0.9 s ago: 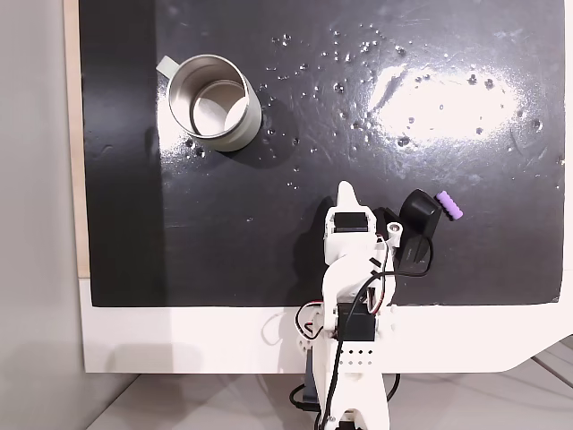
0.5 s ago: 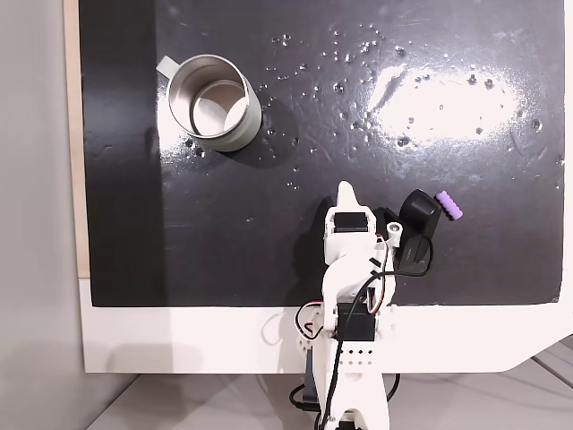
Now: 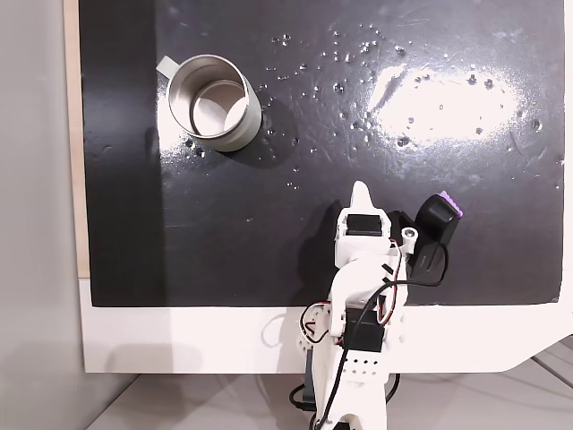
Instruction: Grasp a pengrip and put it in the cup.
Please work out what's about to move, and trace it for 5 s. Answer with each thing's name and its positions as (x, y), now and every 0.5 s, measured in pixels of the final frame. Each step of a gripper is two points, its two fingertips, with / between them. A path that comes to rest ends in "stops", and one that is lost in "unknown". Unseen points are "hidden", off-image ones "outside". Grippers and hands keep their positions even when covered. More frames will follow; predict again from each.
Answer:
gripper: (362, 191)/(362, 190) (401, 180)/(401, 180) (457, 198)/(457, 198) (467, 208)/(495, 184) (443, 206)/(466, 183) (435, 214)/(442, 207) (440, 216)/(440, 216) (427, 153)/(427, 153) (336, 101)/(336, 101) (238, 74)/(238, 74) (188, 100)/(188, 100)

